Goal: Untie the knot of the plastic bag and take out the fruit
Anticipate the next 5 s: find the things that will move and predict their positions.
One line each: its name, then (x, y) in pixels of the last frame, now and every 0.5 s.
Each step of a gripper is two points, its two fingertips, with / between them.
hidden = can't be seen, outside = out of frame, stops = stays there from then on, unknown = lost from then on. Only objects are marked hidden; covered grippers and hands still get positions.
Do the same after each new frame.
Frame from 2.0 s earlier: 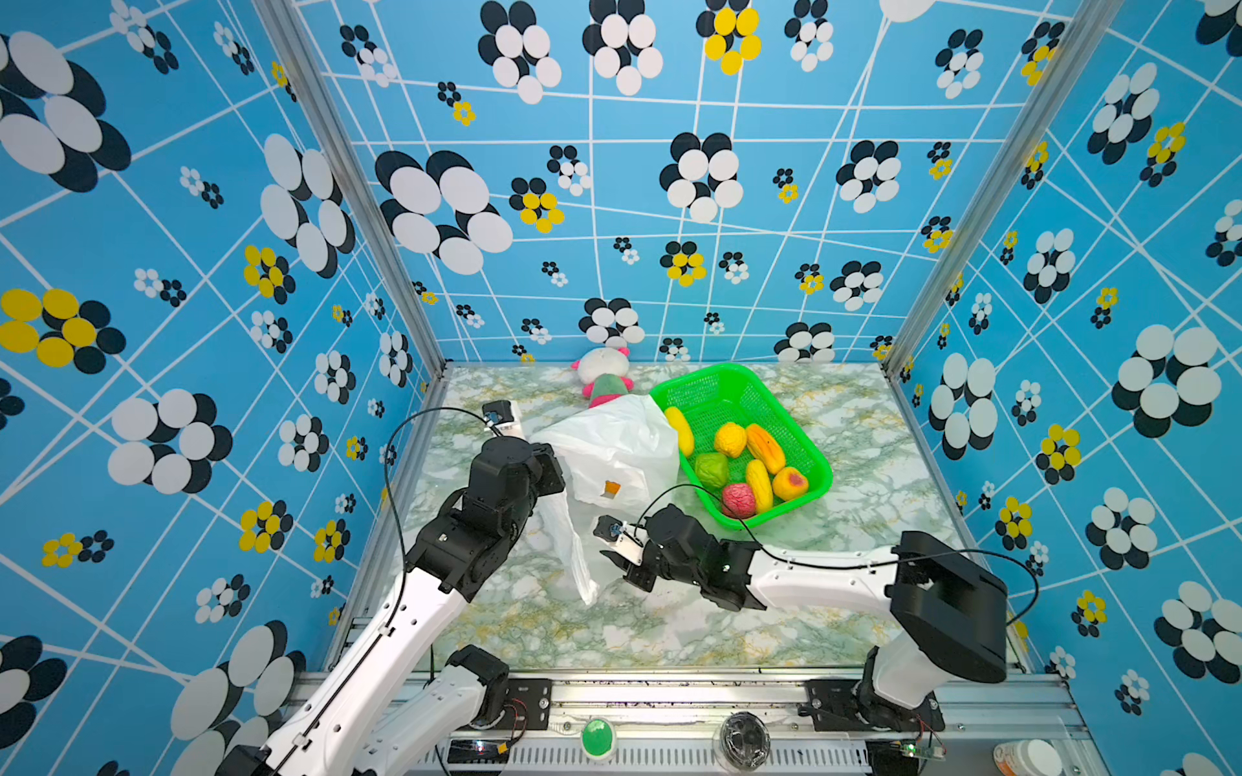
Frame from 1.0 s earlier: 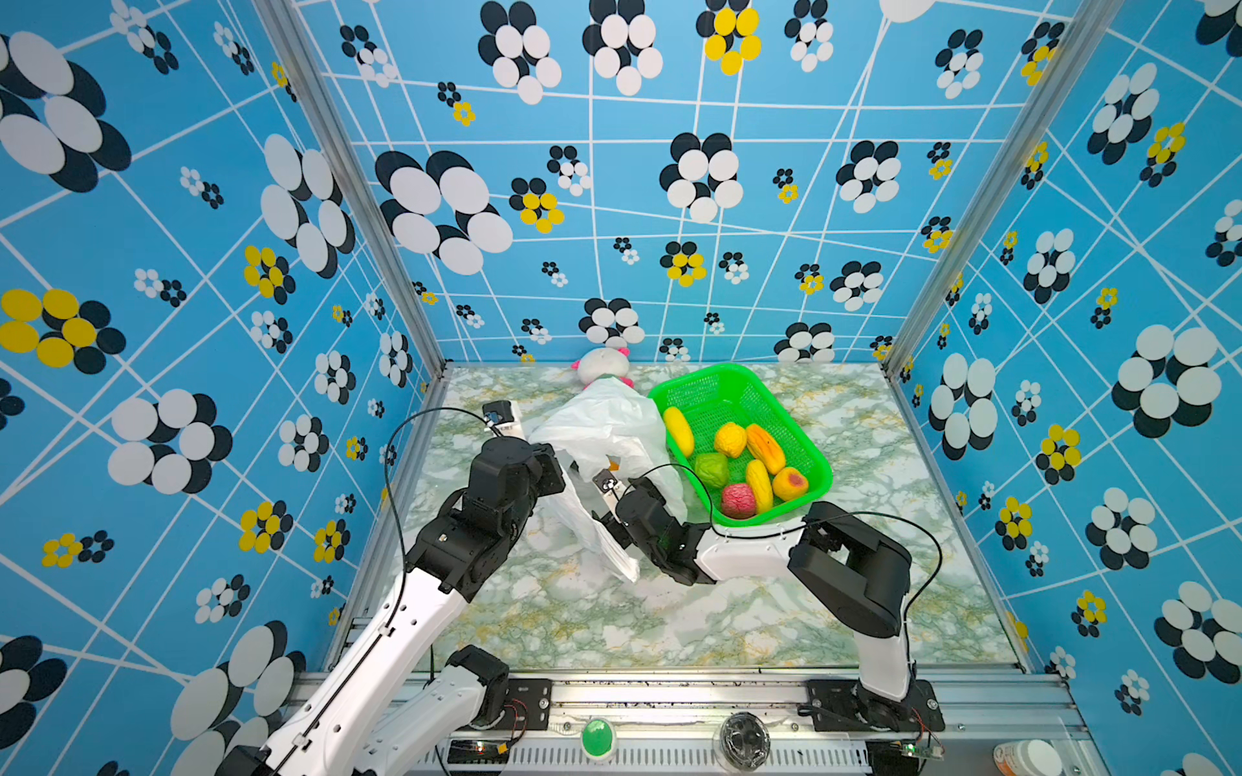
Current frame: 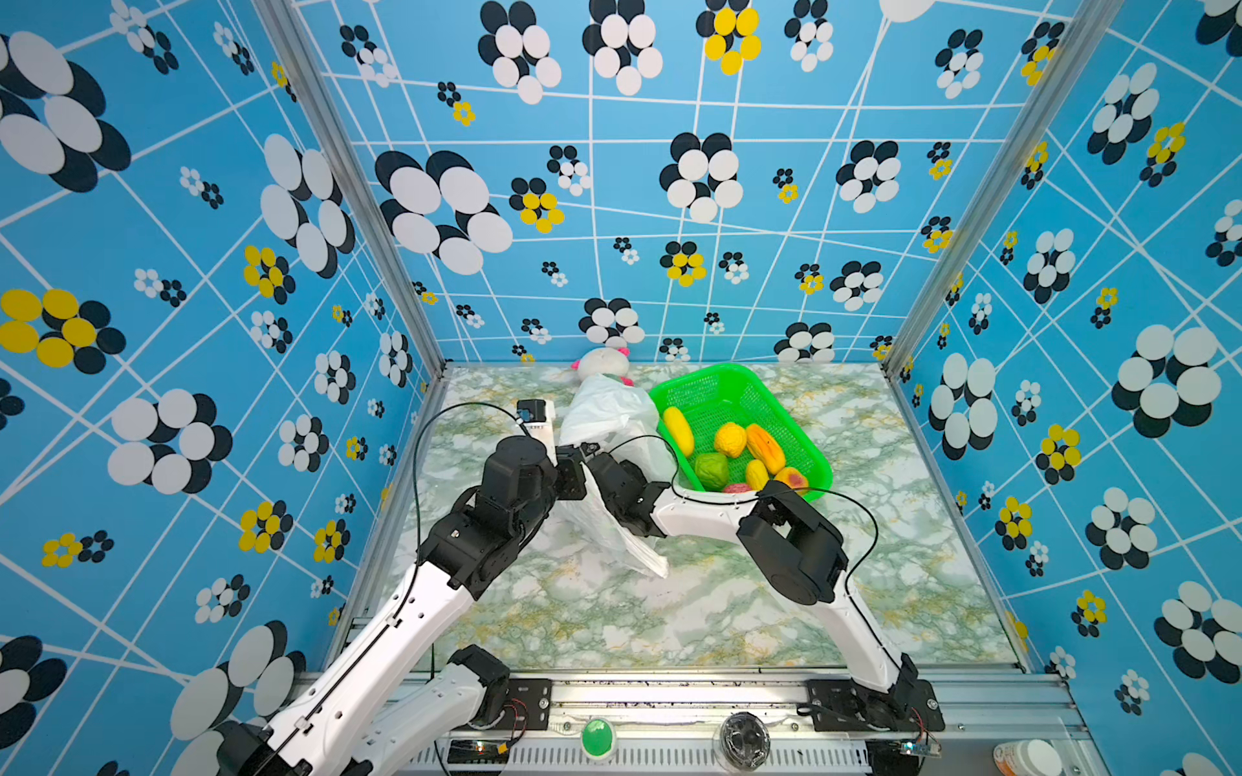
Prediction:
white plastic bag: (607, 464) (601, 468) (595, 472) (591, 471) (590, 468) (590, 465) (589, 466) (585, 473) stops
robot's left gripper: (578, 447)/(578, 447) (569, 445)/(569, 445) (549, 445)/(549, 445) (537, 445)/(537, 445) (548, 447)/(548, 447) (553, 445)/(553, 445) (549, 445)/(549, 445) stops
robot's right gripper: (582, 488)/(619, 467) (596, 489)/(607, 482) (595, 513)/(601, 509) (557, 504)/(592, 489) (556, 478)/(599, 464) (566, 479)/(586, 472) (587, 499)/(594, 495) (583, 501)/(592, 496) (554, 501)/(588, 485) (563, 481)/(592, 472) (584, 500)/(597, 492)

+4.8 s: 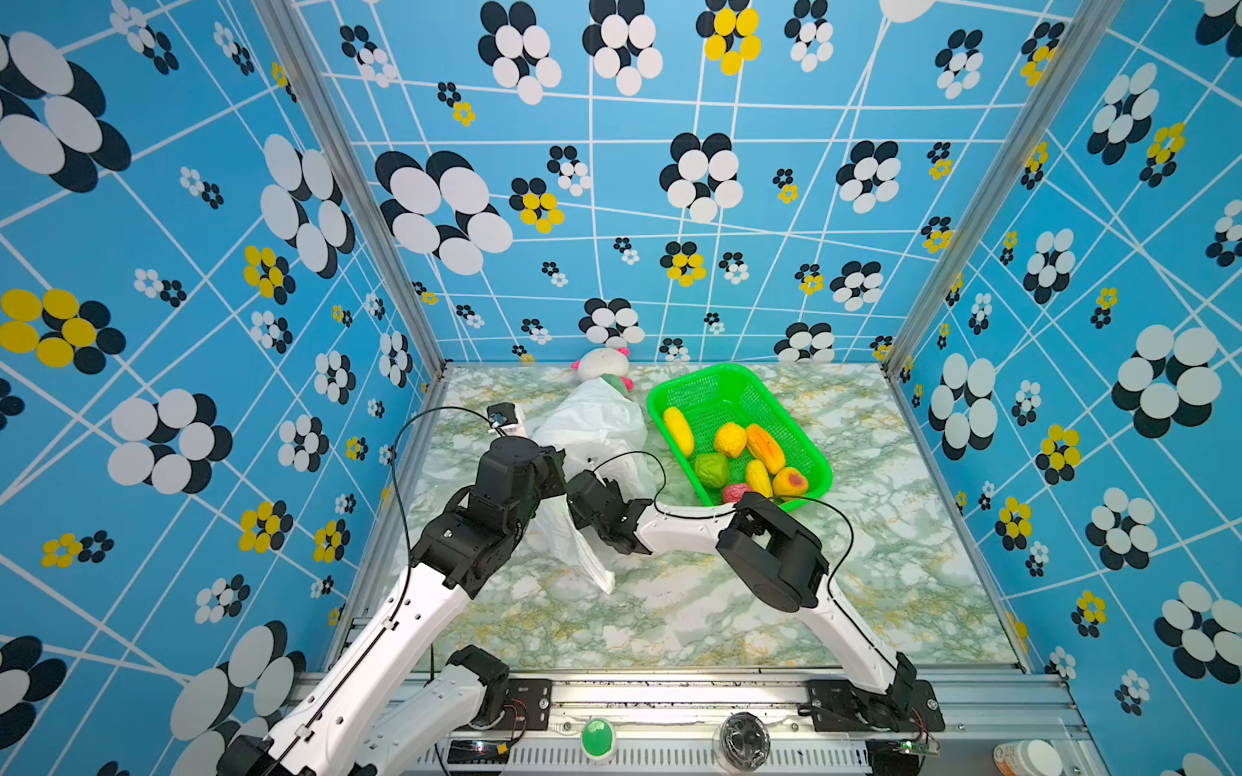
white plastic bag: (584, 471) (582, 478) (576, 483) (565, 480) (563, 475) (563, 475) (565, 475) (565, 473) (571, 464) (568, 458) (557, 459)
green and orange papaya: hidden hidden (573, 489) (610, 480) (705, 437) (765, 405) (763, 409) (745, 414) stops
robot's left gripper: (545, 449)/(545, 449) (539, 449)/(539, 449) (531, 450)/(532, 450) (505, 459)/(505, 458) (508, 457)/(508, 457) (513, 454)/(513, 454) (515, 454)/(515, 454) (515, 453)/(515, 453) (522, 453)/(529, 451) (484, 472)/(533, 449) (421, 516)/(463, 478)
robot's right gripper: (576, 491)/(591, 485) (563, 507)/(576, 497) (588, 508)/(601, 498) (607, 528)/(616, 514) (736, 443)/(749, 440) (758, 411)/(770, 412) (755, 422)/(766, 424) (746, 428)/(776, 434) (805, 417)/(850, 433) (878, 492)/(929, 524) (885, 506)/(941, 536)

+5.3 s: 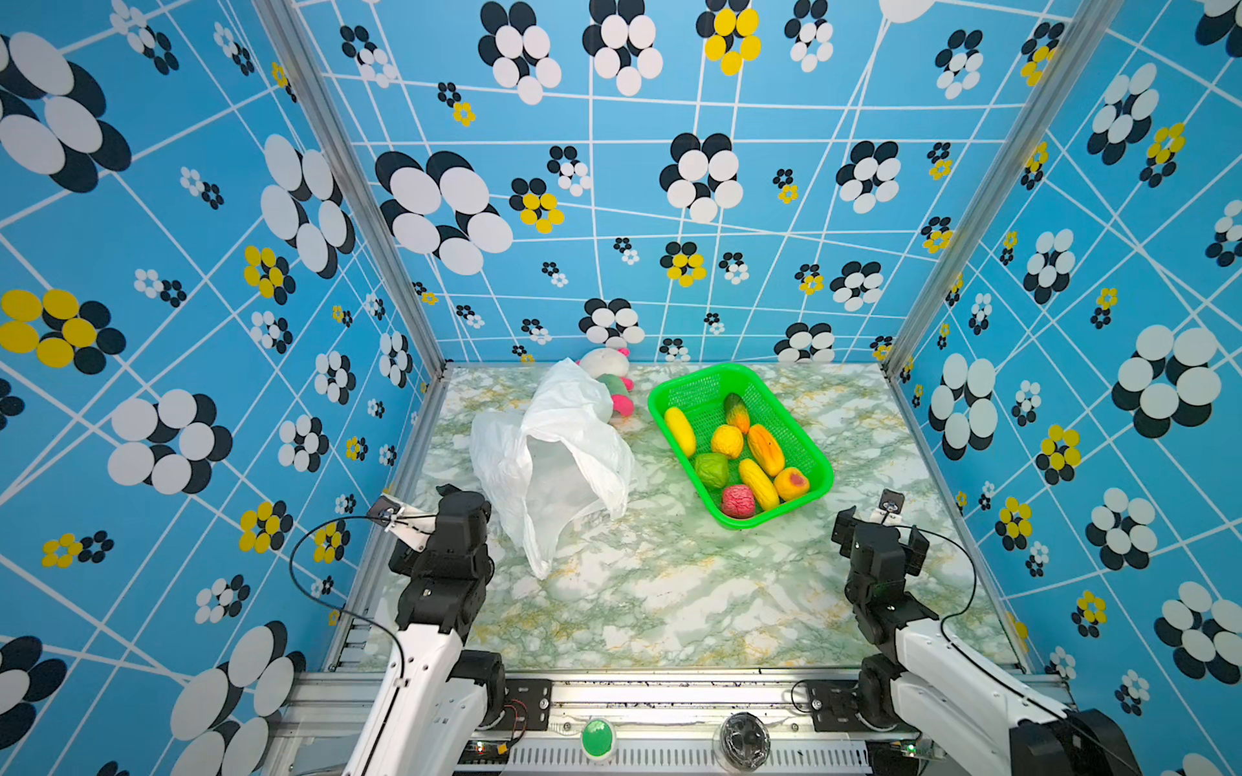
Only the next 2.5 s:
white plastic bag: (555, 460) (553, 459) (559, 452) (573, 449) stops
green and orange papaya: (737, 413) (723, 407) (718, 404) stops
robot's left gripper: (404, 539)/(440, 491) (413, 540)/(449, 500) (450, 483)/(495, 463) (473, 471)/(519, 463) (485, 473)/(532, 469) (485, 471)/(532, 466)
robot's right gripper: (856, 509)/(911, 527) (819, 477)/(870, 485) (815, 473)/(865, 480) stops

